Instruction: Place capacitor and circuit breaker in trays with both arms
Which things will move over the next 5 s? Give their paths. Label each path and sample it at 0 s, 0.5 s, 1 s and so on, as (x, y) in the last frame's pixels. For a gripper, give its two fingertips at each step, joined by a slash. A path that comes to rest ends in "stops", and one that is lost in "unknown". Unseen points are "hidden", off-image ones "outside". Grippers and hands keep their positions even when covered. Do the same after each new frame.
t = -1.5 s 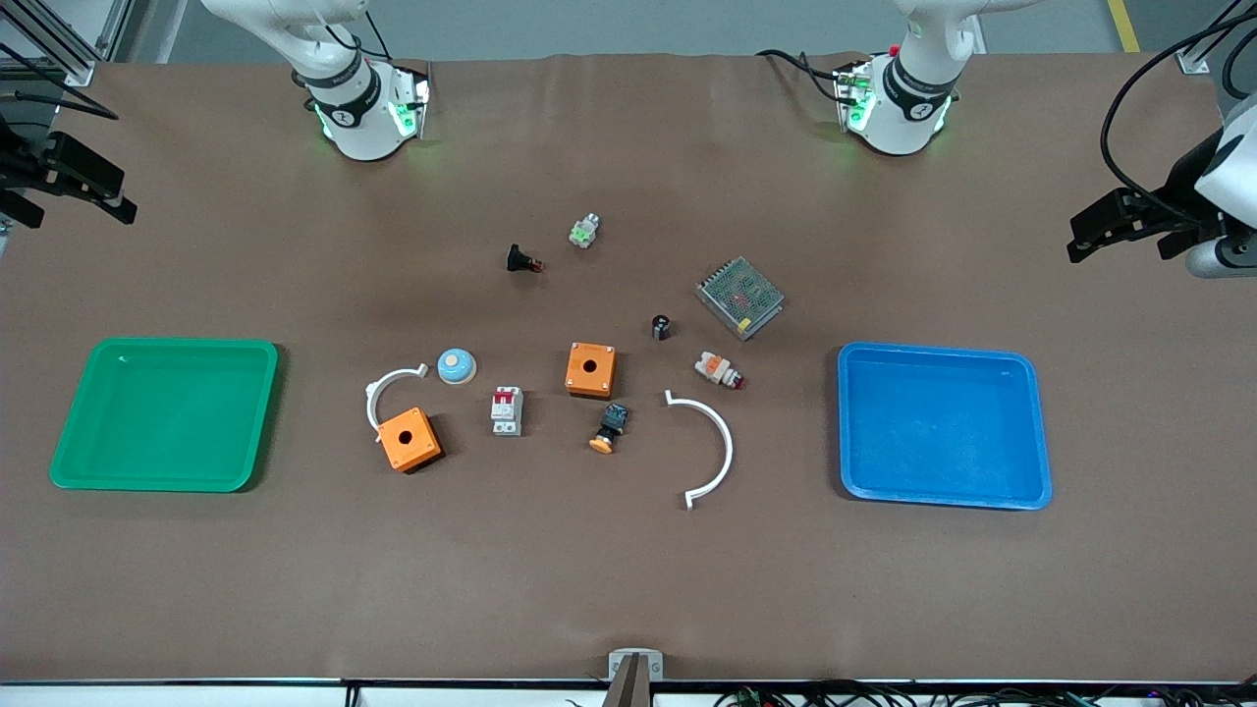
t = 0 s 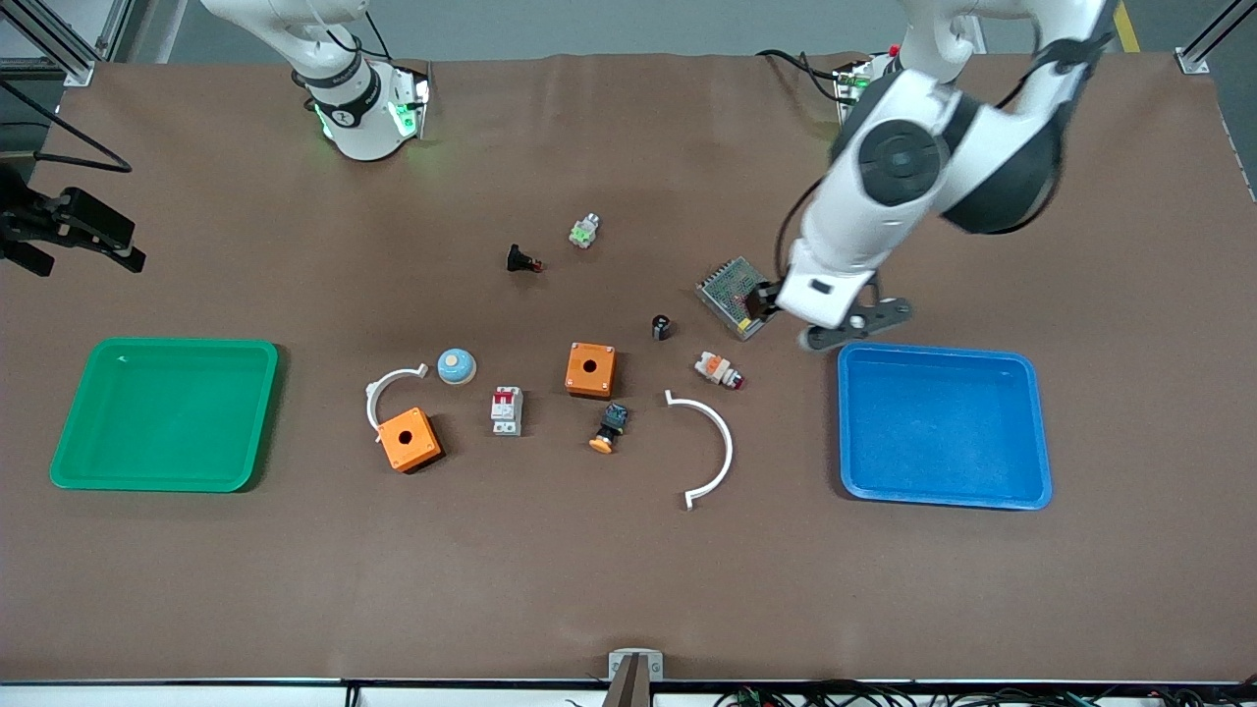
small black capacitor: (662, 326) (662, 326) hidden hidden hidden hidden (905, 426) (966, 429) (1003, 435) (981, 438) (976, 436)
white and red circuit breaker: (507, 410) (507, 410) (507, 410) (507, 410) (507, 410) (507, 410) (507, 410) (507, 410) (499, 410) (355, 396) (161, 385)
robot's left gripper: (765, 316)/(823, 297) (669, 327)/(708, 301) (652, 338)/(680, 313) (650, 336)/(674, 315) (652, 332)/(665, 320) (704, 375)/(718, 361) (864, 419)/(879, 405) (1000, 428)/(1016, 415) (1002, 436)/(1016, 424) (976, 441)/(990, 428) (966, 451)/(1003, 419)
robot's right gripper: (54, 268)/(139, 264) (58, 271)/(142, 267) (62, 273)/(145, 269) (267, 297)/(340, 289) (444, 346)/(503, 342) (453, 383)/(507, 381) (470, 397)/(522, 396) (495, 408)/(525, 406) (495, 409)/(517, 408) (348, 378)/(375, 377) (95, 377)/(120, 373)

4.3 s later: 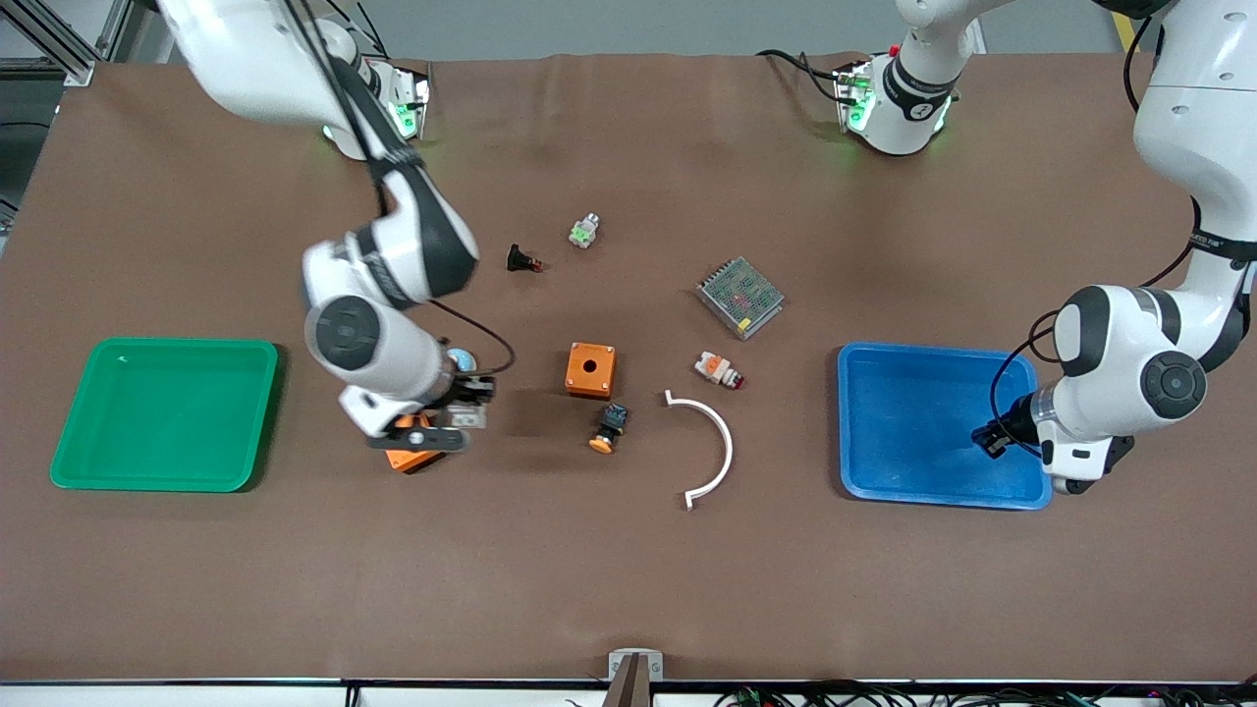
white and red circuit breaker: (465, 407) (192, 382) (122, 391) (126, 410) (141, 426) stops
robot's left gripper: (980, 441)/(993, 429) (970, 446)/(998, 422) (979, 444)/(1025, 413) (1063, 376)/(1139, 357) (1107, 307)/(1202, 293) (1102, 258)/(1193, 247) (1093, 255)/(1180, 245) (1091, 255)/(1177, 246) (1091, 257)/(1176, 247) (1084, 257)/(1168, 248) (1076, 257)/(1158, 250)
robot's right gripper: (447, 396)/(471, 396) (171, 380)/(198, 377) (83, 388)/(106, 386) (110, 413)/(132, 412) (121, 430)/(143, 430) (125, 428)/(147, 429) (99, 419)/(144, 421) (66, 362)/(129, 370) (58, 262)/(133, 266) (52, 211)/(133, 215) (39, 211)/(122, 216)

